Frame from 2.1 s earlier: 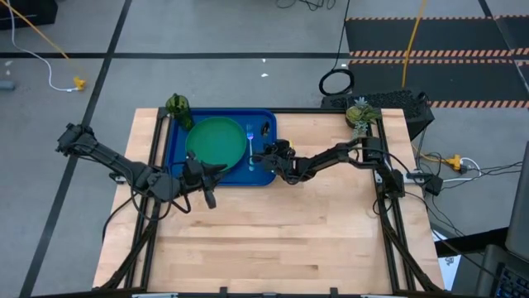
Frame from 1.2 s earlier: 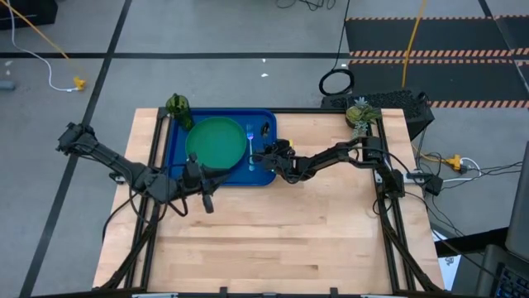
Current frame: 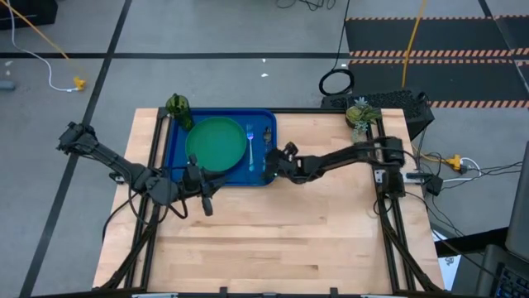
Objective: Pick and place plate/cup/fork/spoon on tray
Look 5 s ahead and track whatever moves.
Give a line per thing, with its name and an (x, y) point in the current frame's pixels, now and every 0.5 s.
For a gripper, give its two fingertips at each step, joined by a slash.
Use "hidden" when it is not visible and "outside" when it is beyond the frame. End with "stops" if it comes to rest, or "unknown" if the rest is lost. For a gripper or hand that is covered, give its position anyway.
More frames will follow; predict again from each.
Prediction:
robot's left gripper: (229, 174)/(230, 179) (235, 184)/(236, 189) (239, 173)/(241, 178) (240, 171)/(243, 175) (240, 171)/(243, 176) (245, 173)/(247, 177) (245, 170)/(247, 174) (243, 171)/(246, 175) (242, 170)/(244, 174) (241, 170)/(243, 174) (232, 167)/(234, 171)
robot's right gripper: (264, 157)/(267, 155) (290, 170)/(291, 166) (310, 181)/(310, 178) (317, 192)/(317, 192) (320, 195)/(320, 195) (324, 192)/(324, 192) (328, 187)/(328, 187) (329, 180)/(329, 180) stops

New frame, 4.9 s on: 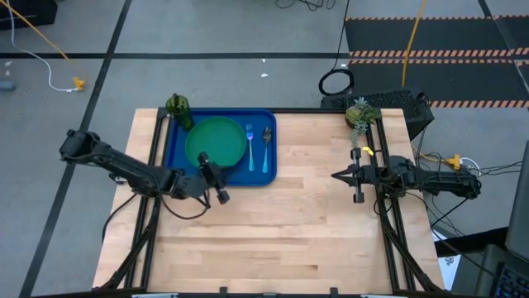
robot's left gripper: (235, 167)/(237, 171) (225, 171)/(226, 176) (221, 176)/(221, 176) (218, 175)/(218, 176) (217, 177)/(217, 177) (215, 178)/(215, 179) (213, 180)/(213, 180) (210, 179)/(210, 179) (207, 177)/(207, 177) (207, 174)/(207, 174) (207, 172)/(207, 174)

